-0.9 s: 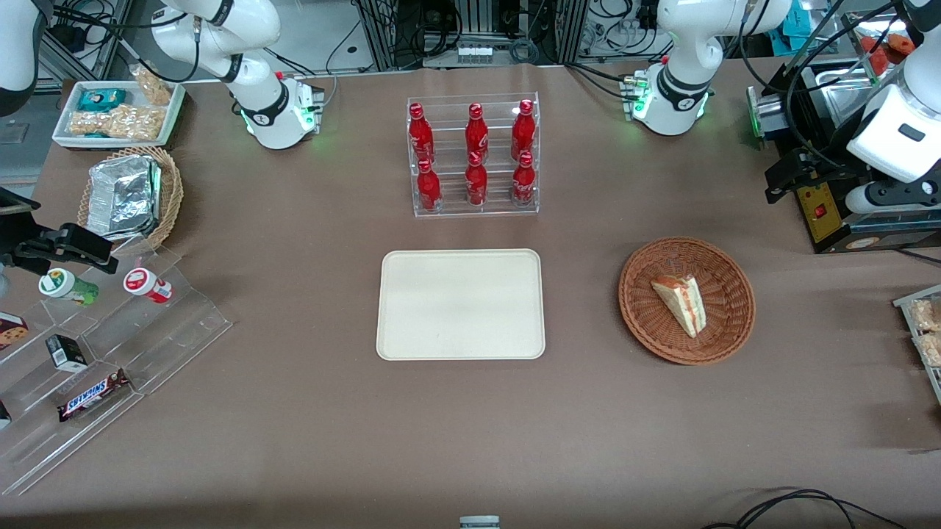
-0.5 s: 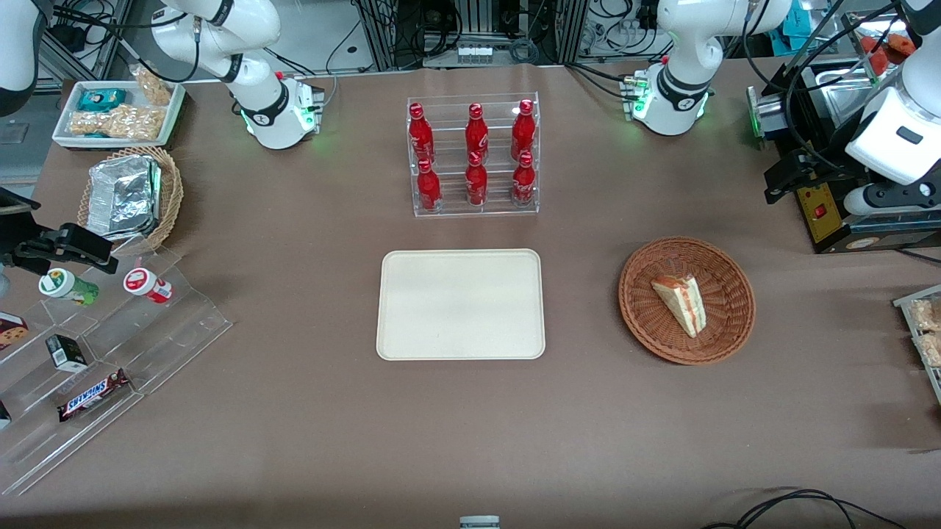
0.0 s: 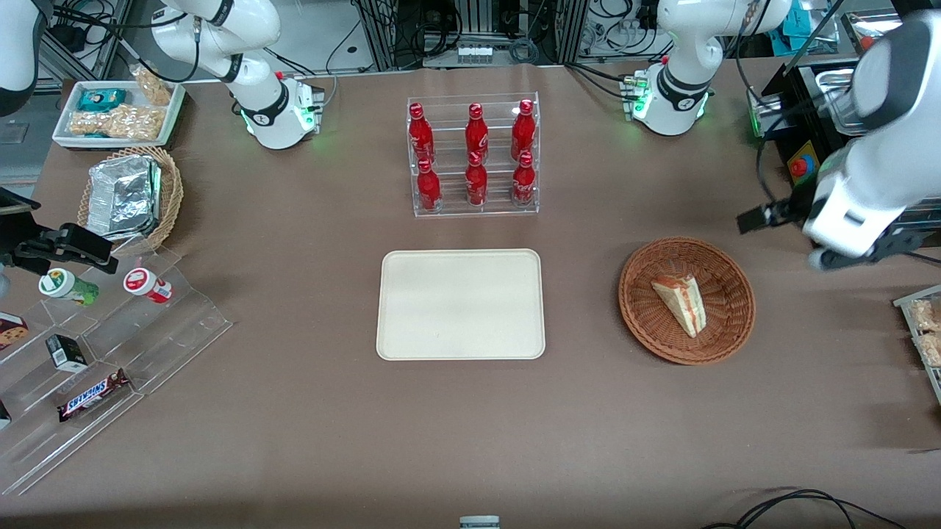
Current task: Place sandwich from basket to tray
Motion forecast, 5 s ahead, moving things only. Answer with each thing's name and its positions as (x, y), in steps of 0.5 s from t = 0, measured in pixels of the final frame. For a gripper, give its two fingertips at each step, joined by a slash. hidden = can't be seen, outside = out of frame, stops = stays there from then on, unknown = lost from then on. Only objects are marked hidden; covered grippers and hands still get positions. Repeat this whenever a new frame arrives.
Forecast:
triangular sandwich: (681, 303) (681, 303) (681, 303) (681, 303) (681, 303) (683, 305) (636, 304) (551, 301) (477, 299) (473, 301) (468, 303)
gripper: (743, 228)/(794, 215) (707, 288)/(745, 266) (673, 303)/(704, 278) (657, 299)/(687, 276) (667, 299)/(697, 277) (681, 302)/(693, 290) (650, 297)/(655, 293) (532, 275)/(538, 274) (474, 279)/(481, 278) (464, 286)/(475, 285) (453, 296)/(491, 289)

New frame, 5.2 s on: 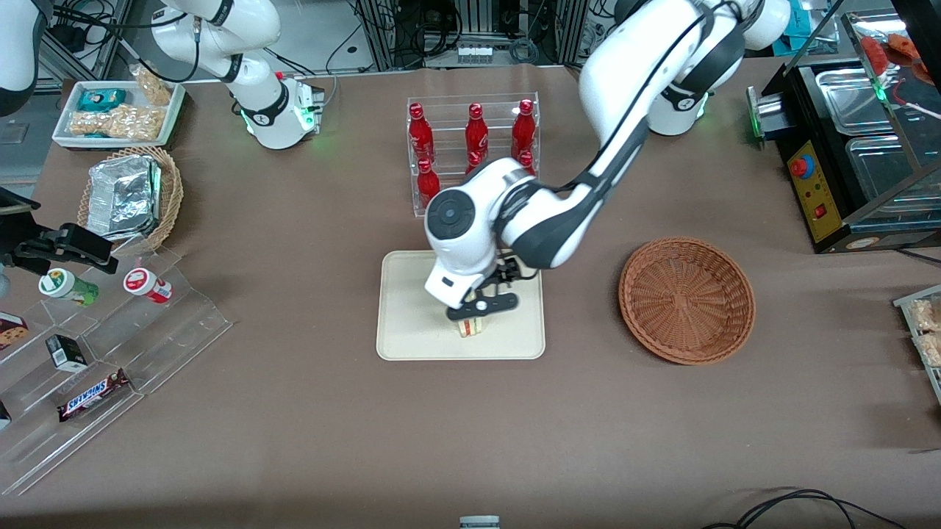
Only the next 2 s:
gripper: (464, 294)/(506, 284) (598, 278)/(651, 266) (759, 222)/(817, 206) (788, 201)/(846, 183) (804, 179)/(864, 167)

